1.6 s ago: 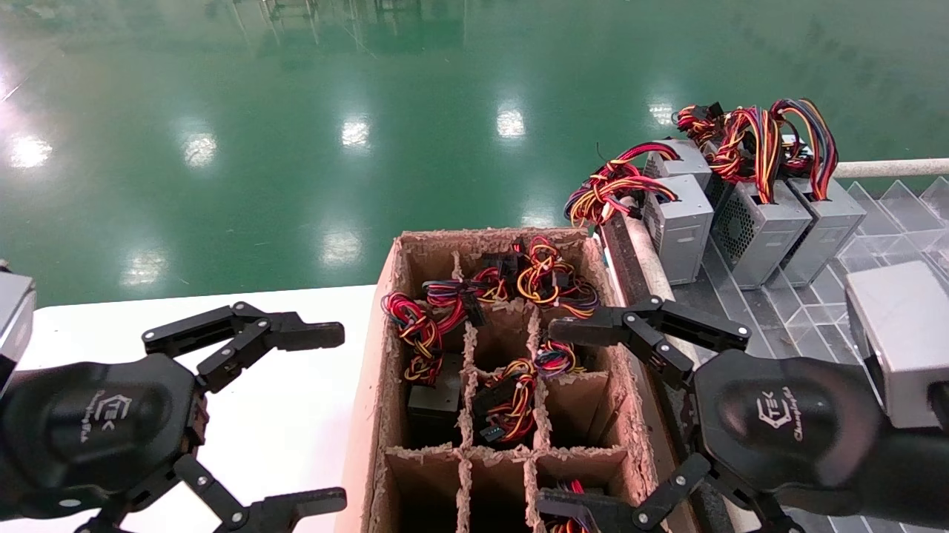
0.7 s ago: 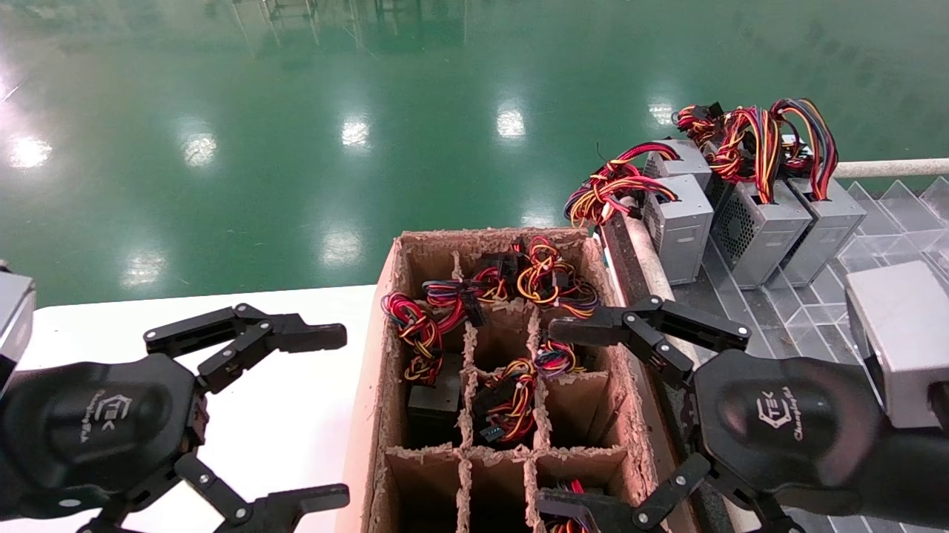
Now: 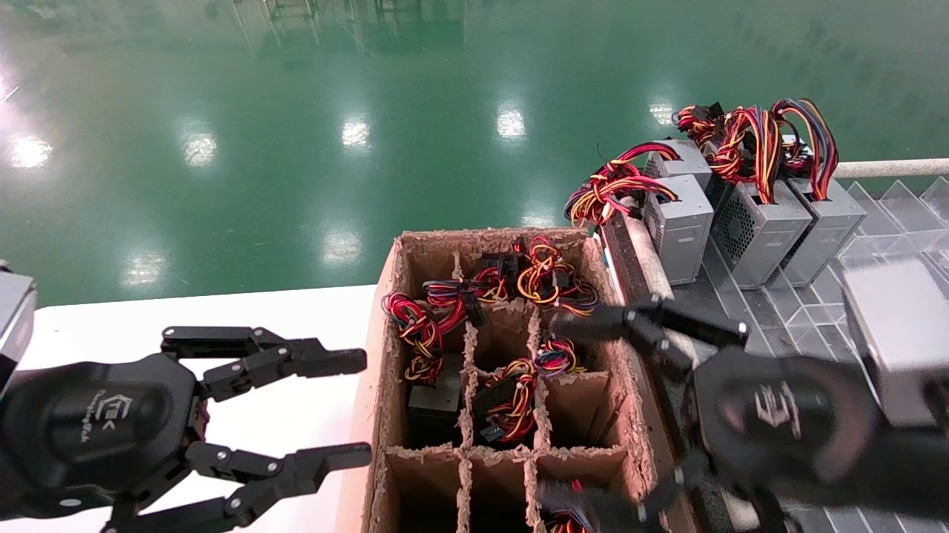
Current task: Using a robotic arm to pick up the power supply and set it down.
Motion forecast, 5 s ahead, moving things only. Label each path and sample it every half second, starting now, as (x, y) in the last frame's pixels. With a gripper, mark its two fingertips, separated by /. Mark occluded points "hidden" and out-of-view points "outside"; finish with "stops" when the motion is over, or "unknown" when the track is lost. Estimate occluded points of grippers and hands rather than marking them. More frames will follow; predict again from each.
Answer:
grey power supply with coloured cables: (553, 306) (553, 306) (553, 306) (554, 305) (555, 303) (558, 291) (573, 248) (601, 185) (666, 166) (727, 208) (734, 239)
robot's left gripper: (362, 465)/(360, 362) (372, 428)/(371, 391) (373, 413)/(373, 404) stops
robot's right gripper: (564, 442)/(575, 328) (553, 301)/(583, 242) (541, 292)/(572, 251) (539, 303)/(563, 272) (556, 295)/(566, 280) (558, 263)/(563, 254) (571, 183)/(575, 170) (639, 62)/(644, 45) (733, 27)/(739, 9) (809, 94)/(815, 78) (799, 158)/(804, 144)

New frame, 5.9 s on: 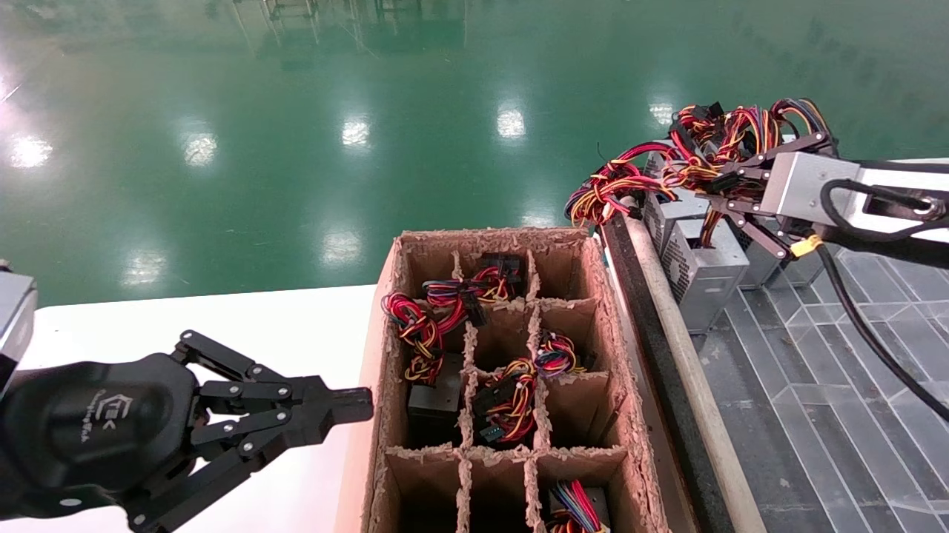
robot's left gripper: (373, 413)/(373, 405) (373, 413)/(373, 405) (373, 413)/(373, 405) (373, 413)/(373, 405) (373, 413)/(373, 405) (373, 413)/(373, 405) (373, 413)/(373, 404) (372, 429)/(371, 390) (362, 467)/(360, 361) (346, 495)/(346, 343) (342, 502)/(342, 340)
robot's right gripper: (717, 195)/(721, 184) (711, 212)/(714, 201) (708, 213)/(714, 192) (699, 207)/(715, 156) (714, 112)/(756, 18) (697, 88)/outside (631, 202)/(666, 106) (588, 309)/(612, 211) (567, 429)/(579, 311) (568, 517)/(569, 373) (568, 509)/(570, 368)

